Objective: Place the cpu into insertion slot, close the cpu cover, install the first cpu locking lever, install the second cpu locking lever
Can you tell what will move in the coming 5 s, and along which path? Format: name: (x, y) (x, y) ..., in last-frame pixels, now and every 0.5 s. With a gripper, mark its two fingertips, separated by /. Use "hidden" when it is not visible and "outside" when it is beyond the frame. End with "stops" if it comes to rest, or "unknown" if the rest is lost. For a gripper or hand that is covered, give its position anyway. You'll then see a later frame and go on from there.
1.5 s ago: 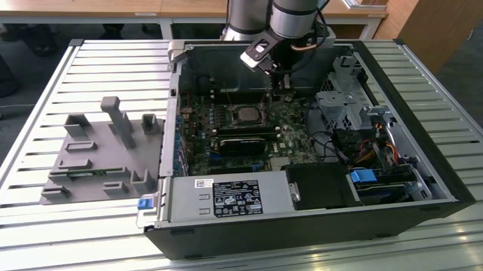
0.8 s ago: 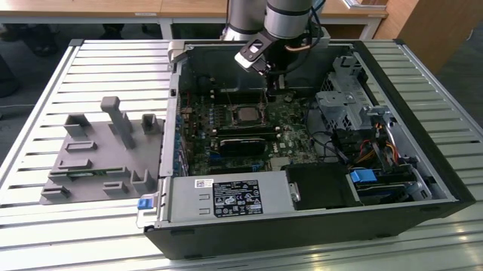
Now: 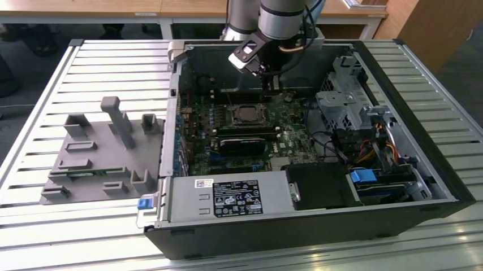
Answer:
gripper: (264, 106)/(264, 106) (262, 107)/(262, 106) (258, 107)/(258, 107) (254, 107)/(254, 107) (253, 107)/(252, 107) (251, 107)/(251, 107) (250, 107)/(250, 107) (250, 107)/(250, 107) (250, 107)/(250, 106) (251, 104)/(251, 104) (251, 100)/(251, 100)

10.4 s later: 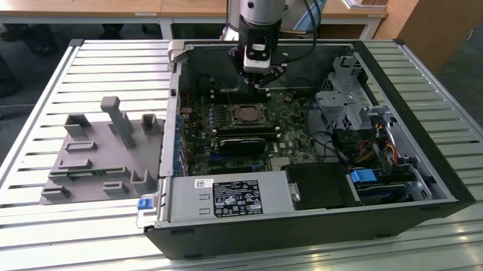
gripper: (252, 98)/(251, 98) (252, 98)/(251, 98) (252, 98)/(251, 98) (252, 99)/(251, 98) (251, 99)/(251, 99) (251, 99)/(251, 99) (251, 99)/(251, 99) (251, 98)/(251, 98) (250, 97)/(249, 97) (246, 98)/(245, 98) (241, 98)/(241, 98)

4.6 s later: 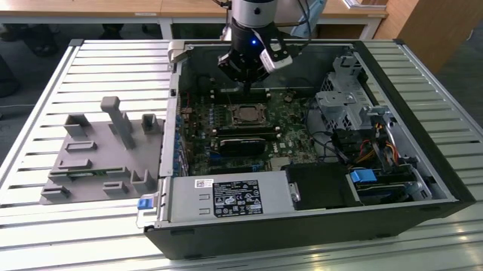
gripper: (245, 98)/(245, 98) (240, 98)/(240, 98) (237, 98)/(237, 98) (234, 98)/(234, 98) (232, 98)/(232, 98) (228, 99)/(228, 99) (225, 99)/(224, 99) (222, 98)/(221, 98) (220, 97)/(220, 97) stops

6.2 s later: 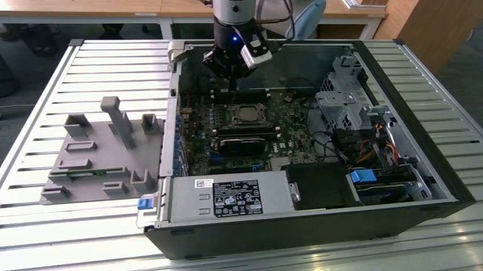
metal cpu locking lever: (234, 96) (237, 97) (240, 98) (243, 99) stops
gripper: (233, 93)/(233, 93) (241, 93)/(241, 93) (242, 92)/(241, 92) (242, 94)/(242, 94) (242, 95)/(242, 95) (244, 96)/(243, 96) (245, 97)/(245, 97) (246, 98)/(246, 98) stops

